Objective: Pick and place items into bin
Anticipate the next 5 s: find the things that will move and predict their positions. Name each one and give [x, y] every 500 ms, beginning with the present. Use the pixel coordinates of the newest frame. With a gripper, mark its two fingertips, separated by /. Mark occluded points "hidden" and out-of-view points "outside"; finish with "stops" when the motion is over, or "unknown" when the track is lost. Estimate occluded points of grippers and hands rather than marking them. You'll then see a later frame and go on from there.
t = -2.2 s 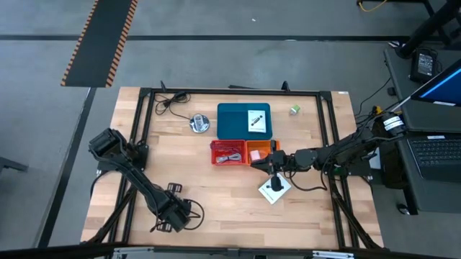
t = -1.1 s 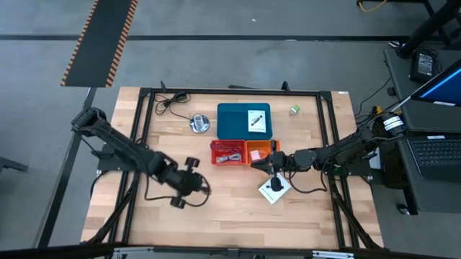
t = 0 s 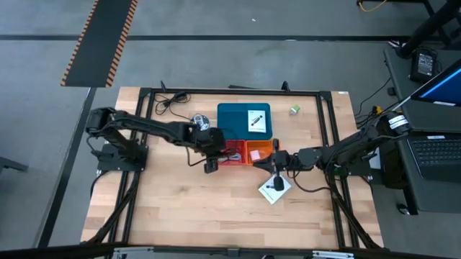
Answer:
robot's left gripper: [222, 155]/[222, 156] [224, 151]/[224, 152] [224, 150]/[225, 153] [224, 150]/[225, 154] [228, 151]/[228, 154] [242, 159]/[242, 160] [251, 176]/[251, 176] [255, 182]/[255, 182] [258, 188]/[258, 188] [257, 188]/[257, 189] [259, 186]/[255, 192]
robot's right gripper: [253, 164]/[253, 164] [253, 161]/[253, 160] [254, 162]/[254, 161] [254, 162]/[254, 161] [254, 162]/[254, 161] [260, 163]/[260, 163] [278, 172]/[278, 172] [287, 188]/[287, 188] stops

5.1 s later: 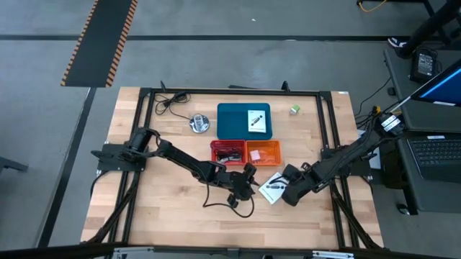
robot's left gripper: [259, 186]/[255, 193] [259, 186]/[255, 193] [254, 184]/[249, 190] [254, 186]/[249, 191] [259, 187]/[254, 192] [258, 187]/[253, 192] [261, 187]/[255, 192] [262, 186]/[257, 190] [261, 186]/[260, 187] [260, 184]/[260, 185] [263, 188]/[263, 188]
robot's right gripper: [291, 186]/[291, 186] [290, 187]/[290, 187] [288, 188]/[288, 188] [288, 188]/[288, 188] [287, 189]/[287, 189] [286, 190]/[286, 190] [286, 190]/[286, 190] [286, 190]/[286, 190] [285, 191]/[285, 191] [281, 188]/[281, 188] [281, 177]/[281, 177]

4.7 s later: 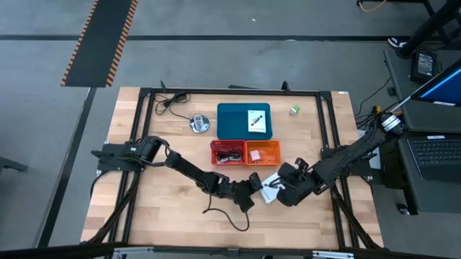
white product box: [272, 187] [267, 178] [261, 161] [256, 136] [250, 125] [241, 121] [236, 120] stops
robot's left gripper: [262, 188]/[262, 188] [262, 184]/[262, 184] [250, 167]/[250, 167] [248, 141]/[247, 141] [247, 127]/[247, 127] [236, 123]/[236, 123] [232, 119]/[232, 120] [233, 119]/[233, 122] [236, 123]/[235, 127] [227, 136]/[227, 136] [221, 136]/[221, 136]
robot's right gripper: [281, 182]/[281, 182] [282, 176]/[282, 176] [281, 169]/[281, 169] [283, 165]/[283, 165] [284, 163]/[284, 163] [286, 162]/[286, 162] [287, 164]/[287, 164] [286, 166]/[286, 166] [284, 165]/[284, 165] [285, 150]/[285, 150] [287, 138]/[287, 138]

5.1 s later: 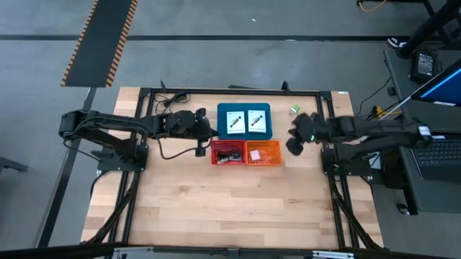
robot's left gripper: [220, 135]/[220, 135] [220, 133]/[220, 133] [220, 134]/[220, 134] [218, 138]/[218, 138] [214, 141]/[214, 141] [213, 142]/[213, 142] [213, 144]/[213, 144] [212, 145]/[212, 145] stops
robot's right gripper: [289, 133]/[289, 133] [292, 115]/[292, 115] [295, 102]/[295, 102] [297, 105]/[297, 105] [293, 107]/[299, 108] [289, 111]/[298, 113] [292, 112]/[301, 114] [288, 107]/[297, 109] [287, 111]/[295, 114] [288, 111]/[296, 114] [290, 109]/[299, 110]

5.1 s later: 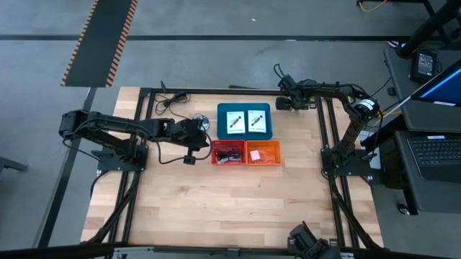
green charger plug: hidden hidden hidden hidden hidden hidden [276, 124] [273, 140] hidden hidden hidden
robot's left gripper: [209, 146]/[209, 146] [209, 146]/[209, 146] [209, 146]/[209, 146] [210, 145]/[210, 146] [210, 145]/[210, 145] [210, 145]/[210, 145] [217, 143]/[217, 143] [222, 148]/[222, 148] stops
robot's right gripper: [291, 108]/[300, 108] [288, 107]/[296, 105] [287, 106]/[295, 105] [291, 111]/[296, 110] [287, 110]/[292, 109] [281, 108]/[285, 105] [273, 126]/[276, 122] [271, 146]/[272, 141] [273, 157]/[274, 151] [271, 158]/[273, 153] [268, 155]/[269, 150]

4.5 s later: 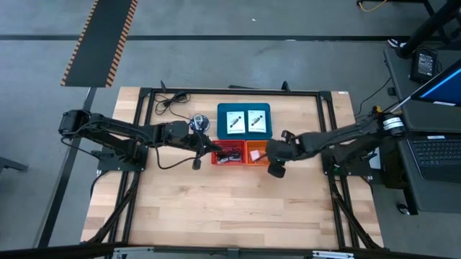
robot's left gripper: [222, 150]/[222, 150] [222, 150]/[222, 150] [222, 150]/[222, 150] [223, 147]/[222, 147] [219, 136]/[219, 136] [201, 130]/[201, 130] [187, 127]/[187, 127] [183, 128]/[183, 128] stops
robot's right gripper: [271, 158]/[273, 153] [268, 155]/[269, 150] [266, 158]/[269, 149] [268, 153]/[269, 150] [271, 141]/[271, 141] [274, 143]/[274, 143] [277, 137]/[277, 137] [278, 135]/[278, 135] [287, 137]/[287, 137] [292, 137]/[292, 137] [296, 140]/[296, 140]

